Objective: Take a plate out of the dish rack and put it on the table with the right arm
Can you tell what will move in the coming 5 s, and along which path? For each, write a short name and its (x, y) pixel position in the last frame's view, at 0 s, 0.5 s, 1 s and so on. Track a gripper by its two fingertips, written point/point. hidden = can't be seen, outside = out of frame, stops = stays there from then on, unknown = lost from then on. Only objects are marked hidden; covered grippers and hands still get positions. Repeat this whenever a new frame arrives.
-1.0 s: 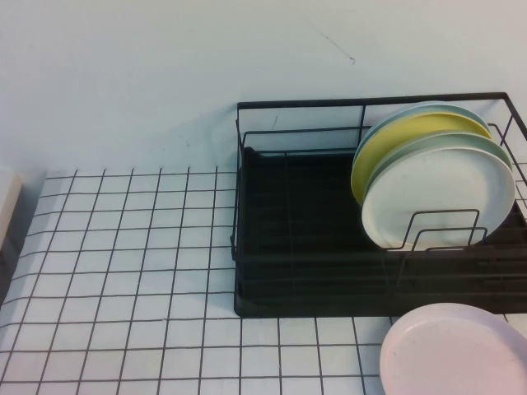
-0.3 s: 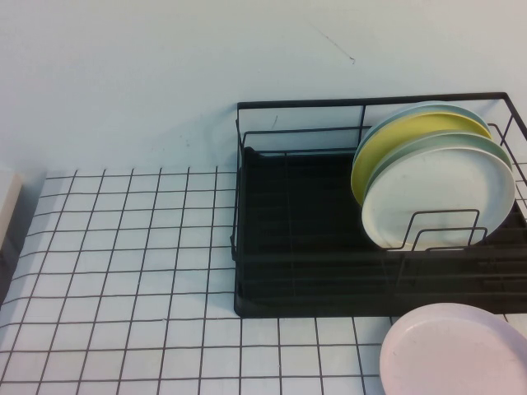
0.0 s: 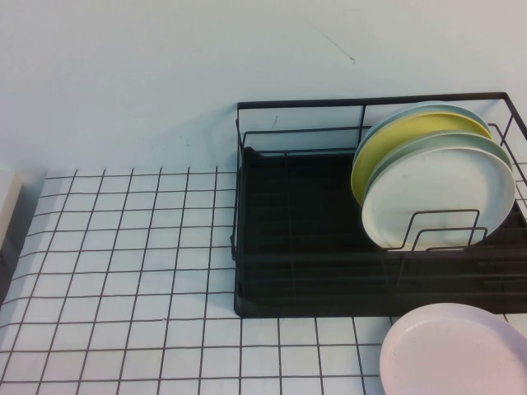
white plate: (438, 200) (438, 200) (438, 200) (438, 199) (439, 199) (439, 198) (437, 187) (431, 126) (478, 244) (478, 346) (468, 352)
right gripper: outside outside outside outside outside (480, 175)/(490, 163) (477, 157)/(483, 151) (488, 89)/(495, 77) outside outside outside

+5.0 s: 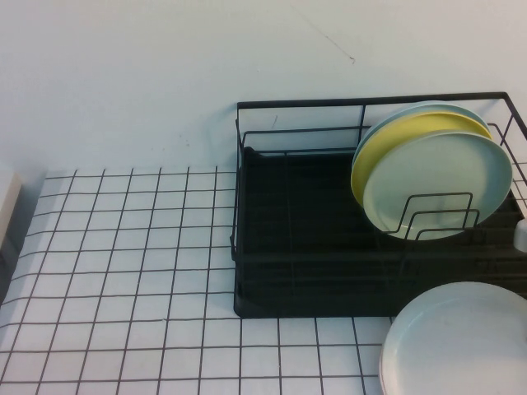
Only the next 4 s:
white plate: (468, 352) (459, 363) stops

